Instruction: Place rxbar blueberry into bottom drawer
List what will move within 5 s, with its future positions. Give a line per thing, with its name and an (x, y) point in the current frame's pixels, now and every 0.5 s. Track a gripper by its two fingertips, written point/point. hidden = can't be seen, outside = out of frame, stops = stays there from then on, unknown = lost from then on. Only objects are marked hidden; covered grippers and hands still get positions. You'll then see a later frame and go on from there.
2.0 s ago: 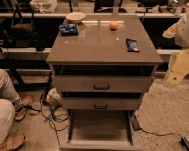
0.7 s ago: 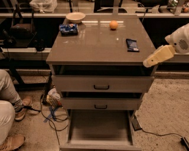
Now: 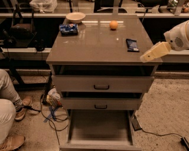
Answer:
dark blue rxbar blueberry bar: (133, 45) (133, 45) (133, 45) (133, 45) (133, 45) (133, 45) (132, 45) (132, 45) (133, 45) (136, 42) (145, 35)
robot gripper with yellow fingers: (143, 60)/(142, 58) (134, 56)/(134, 53) (126, 51)/(126, 48) (122, 49)/(121, 47) (119, 48)/(119, 45) (120, 47)/(120, 44) (123, 46)/(123, 43) (126, 45)/(126, 43) (127, 45)/(127, 42) (130, 42)/(130, 39) (139, 35)/(140, 32)

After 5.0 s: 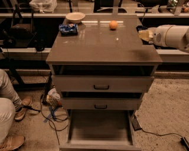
dark blue rxbar blueberry bar: (145, 35) (144, 38) (142, 47) (136, 63) (133, 71) (127, 82) (121, 98) (119, 100) (112, 112) (104, 123) (104, 124)
robot gripper with yellow fingers: (139, 35)/(140, 32) (138, 38)/(140, 34) (137, 47)/(142, 40) (131, 64)/(136, 55) (128, 72)/(132, 63) (122, 83)/(126, 75) (116, 98)/(119, 91) (114, 102)/(117, 94) (107, 113)/(110, 105) (99, 124)/(102, 117) (99, 125)/(102, 118)

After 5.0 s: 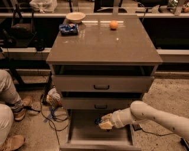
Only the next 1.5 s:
dark blue rxbar blueberry bar: (104, 124) (100, 127) (96, 131) (93, 133)
robot gripper with yellow fingers: (99, 125)/(102, 118) (96, 128)/(98, 122) (92, 132)/(95, 126) (89, 134)/(92, 129)

